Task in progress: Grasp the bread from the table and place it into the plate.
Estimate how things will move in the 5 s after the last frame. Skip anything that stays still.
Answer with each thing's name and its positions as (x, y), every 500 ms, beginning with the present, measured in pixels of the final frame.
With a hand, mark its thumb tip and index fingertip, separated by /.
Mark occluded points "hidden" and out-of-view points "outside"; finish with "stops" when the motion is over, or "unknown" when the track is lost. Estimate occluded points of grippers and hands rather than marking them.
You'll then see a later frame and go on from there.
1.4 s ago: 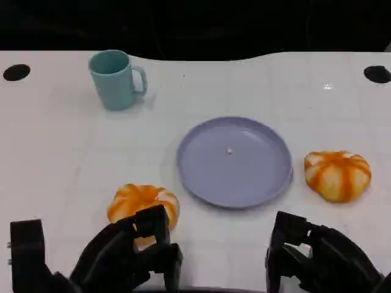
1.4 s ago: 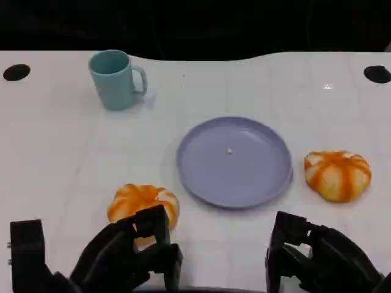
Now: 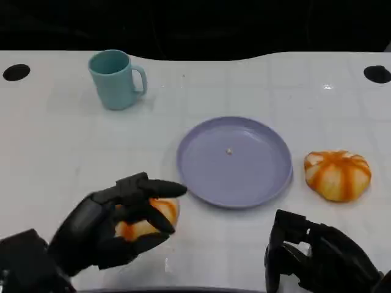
orange-striped bread roll: (144, 214) (144, 214) (144, 214) (143, 208) (143, 200) (158, 186) (185, 166) (211, 146) (223, 146) hidden (213, 174)
left robot hand: (168, 236)/(185, 190) (158, 242)/(174, 189) (149, 248)/(162, 188) (148, 235)/(162, 189) (152, 224)/(162, 189) (169, 208)/(176, 176) (194, 188)/(201, 155) (219, 169)/(225, 134) (217, 167)/(239, 132) (215, 162)/(240, 112) (217, 174)/(234, 109)
right robot hand: (272, 292)/(272, 258) (271, 292)/(270, 260) (270, 292)/(269, 262) (269, 292)/(268, 262) (270, 292)/(269, 264) (271, 292)/(269, 266) (272, 292)/(270, 268) (273, 292)/(271, 270) (269, 292)/(267, 272) stops

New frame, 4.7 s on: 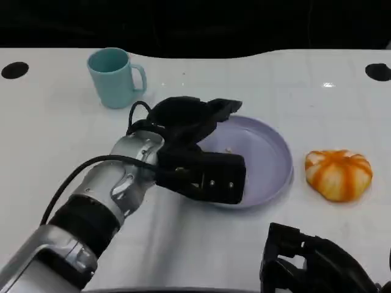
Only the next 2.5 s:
left robot hand: (214, 161)/(241, 104) (219, 183)/(229, 112) (203, 203)/(212, 165) (173, 266)/(171, 230) (172, 285)/(165, 242) (169, 286)/(162, 242)
right robot hand: (267, 292)/(266, 272) (267, 292)/(266, 269) (268, 292)/(267, 269) (269, 292)/(268, 269) (275, 292)/(274, 267) (277, 292)/(276, 263)

